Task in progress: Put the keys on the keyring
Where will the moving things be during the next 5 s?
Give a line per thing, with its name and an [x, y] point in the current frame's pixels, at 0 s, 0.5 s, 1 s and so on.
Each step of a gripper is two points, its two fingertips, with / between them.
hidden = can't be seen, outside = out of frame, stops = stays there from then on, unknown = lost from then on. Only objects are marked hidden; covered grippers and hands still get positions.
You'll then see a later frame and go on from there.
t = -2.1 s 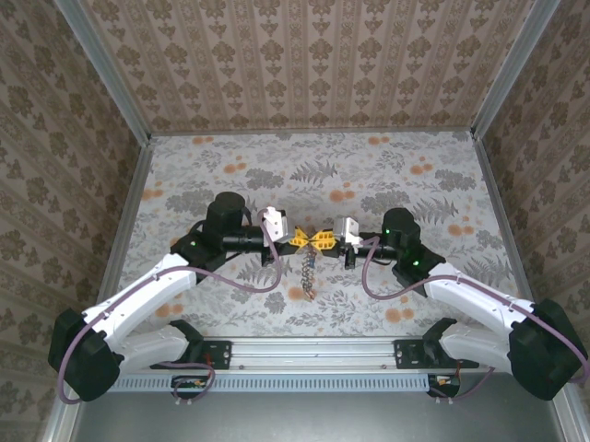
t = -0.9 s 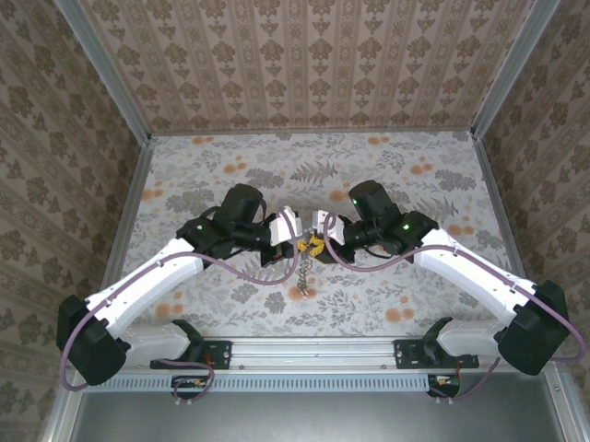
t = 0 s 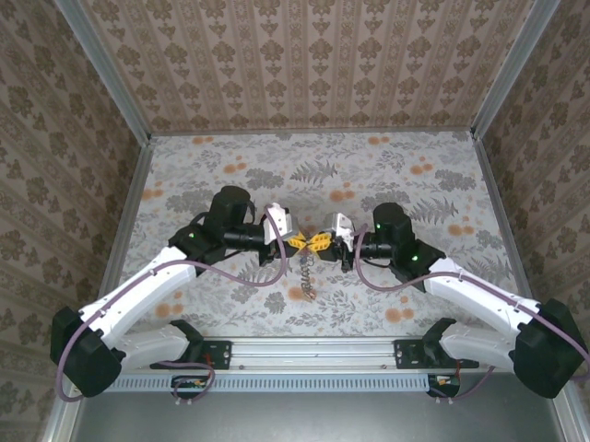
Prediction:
large metal keyring: [307, 264] [304, 258] [305, 256] [305, 257] [304, 260] [303, 262] [305, 257] [307, 252] [307, 264] stops
robot's left gripper: [305, 242]/[305, 245] [308, 238]/[308, 242] [310, 235]/[310, 236] [302, 244]/[302, 244] [304, 243]/[304, 244] [304, 243]/[304, 244] [306, 235]/[307, 238] [308, 230]/[308, 230] [306, 244]/[306, 244] stops
robot's right gripper: [308, 247]/[308, 246] [310, 241]/[310, 240] [311, 236]/[312, 235] [308, 244]/[310, 232] [310, 251]/[311, 241] [309, 246]/[309, 245] [311, 238]/[311, 237] [313, 230]/[313, 229] [310, 247]/[311, 236] [311, 251]/[311, 246] [311, 250]/[311, 244]

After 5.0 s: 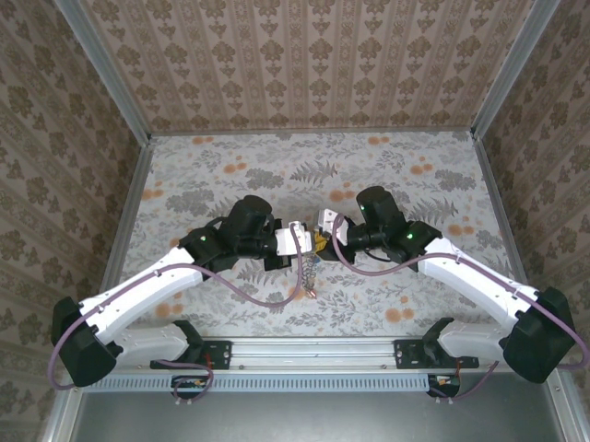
blue-tagged key: [315, 257] [302, 255] [313, 249] [311, 248] [309, 248] [304, 248] [305, 250] [309, 256] [311, 254] [309, 248] hidden
robot's left gripper: [306, 247]/[306, 247] [302, 242]/[302, 242] [300, 234]/[302, 241] [303, 231]/[305, 238] [295, 225]/[298, 236] [306, 234]/[306, 237] [303, 238]/[303, 238] [305, 247]/[305, 247] [304, 245]/[304, 246] [307, 231]/[308, 235] [304, 237]/[304, 237]
robot's right gripper: [311, 250]/[311, 244] [306, 245]/[306, 244] [309, 236]/[309, 235] [310, 231]/[311, 230] [309, 235]/[310, 234] [308, 236]/[309, 235] [308, 248]/[311, 234] [310, 248]/[311, 239] [309, 246]/[309, 245] [309, 234]/[309, 234] [307, 242]/[309, 230]

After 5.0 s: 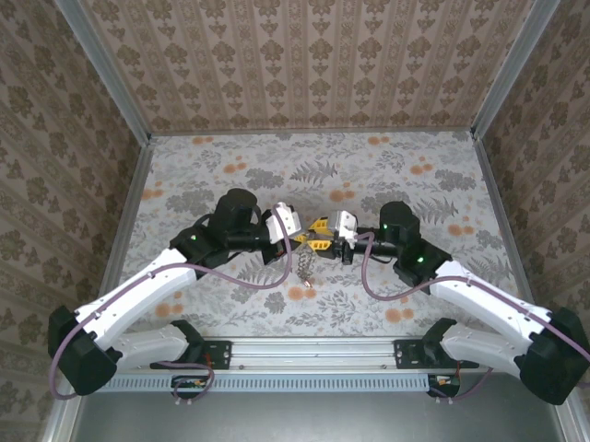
large metal keyring: [306, 256] [305, 264] [310, 266] [314, 265] [316, 261] [316, 258] [316, 256] [316, 253] [316, 264] [314, 268] [311, 266]
robot's left gripper: [304, 237]/[305, 237] [306, 246]/[306, 246] [308, 247]/[308, 247] [309, 249]/[309, 249] [308, 242]/[309, 245] [309, 230]/[311, 235] [315, 226]/[318, 232] [312, 236]/[312, 236] [308, 251]/[308, 251] stops
robot's right gripper: [307, 242]/[309, 230] [312, 256]/[313, 243] [314, 253]/[316, 240] [313, 249]/[314, 243] [314, 241]/[314, 241] [316, 232]/[316, 231] [319, 227]/[319, 226] [316, 237]/[318, 230] [316, 253]/[318, 239] [315, 258]/[315, 249] [313, 255]/[313, 248]

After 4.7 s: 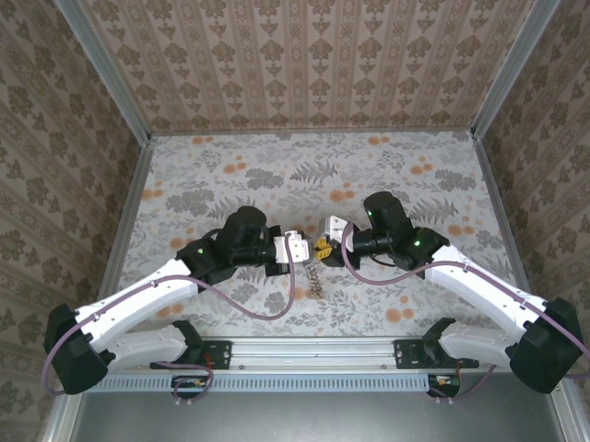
large metal keyring: [313, 267] [310, 266] [304, 261] [308, 256] [309, 259] [309, 259] [312, 258] [314, 262] [309, 264] stops
robot's right gripper: [314, 256]/[315, 249] [312, 256]/[313, 247] [309, 251]/[309, 245] [311, 249]/[311, 244] [313, 247]/[314, 244] [312, 248]/[312, 245] [314, 245]/[315, 244] [314, 242]/[314, 241] [314, 241]/[314, 241] [315, 246]/[315, 241] [314, 256]/[315, 247]

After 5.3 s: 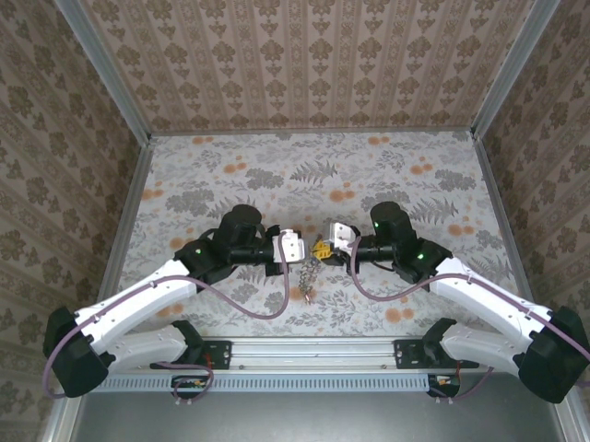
robot's left gripper: [310, 252]/[310, 252] [307, 244]/[307, 248] [308, 240]/[309, 240] [310, 249]/[310, 249] [311, 254]/[311, 255] [305, 247]/[305, 253] [307, 246]/[307, 246] [303, 256]/[303, 256] [302, 258]/[302, 258] [299, 255]/[299, 255] [297, 245]/[298, 254]
robot's right gripper: [313, 254]/[313, 252] [312, 244]/[312, 243] [311, 240]/[312, 239] [314, 254]/[314, 245] [312, 256]/[312, 255] [309, 251]/[309, 250] [311, 246]/[311, 245] [305, 260]/[305, 252] [307, 261]/[308, 254] [302, 254]/[303, 254] [305, 242]/[306, 242]

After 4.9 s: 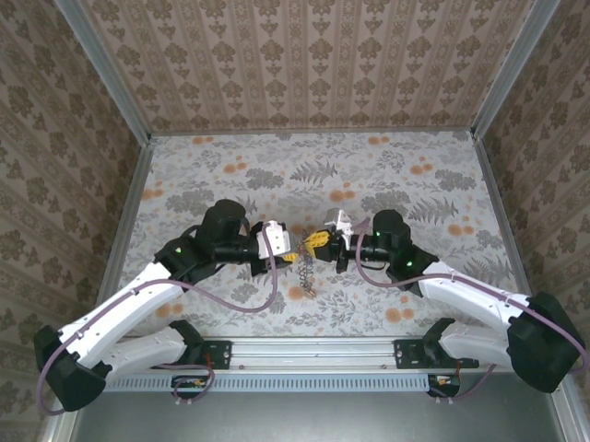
blue-tagged key: hidden hidden [300, 252] hidden hidden [305, 259] [307, 261] [314, 264] [308, 261] [308, 258] hidden
robot's left gripper: [295, 246]/[296, 255] [288, 232]/[291, 246] [301, 243]/[301, 243] [304, 236]/[305, 247] [302, 242]/[302, 243] [301, 247]/[301, 247] [304, 248]/[304, 248] [305, 251]/[305, 251] [304, 250]/[304, 250] [296, 246]/[299, 259] [299, 245]/[303, 264]
robot's right gripper: [305, 244]/[305, 243] [307, 242]/[307, 241] [307, 243]/[307, 243] [307, 239]/[307, 238] [307, 241]/[307, 241] [310, 256]/[310, 247] [309, 258]/[309, 248] [308, 252]/[308, 246] [306, 250]/[306, 250] [311, 249]/[311, 248] [312, 249]/[312, 248]

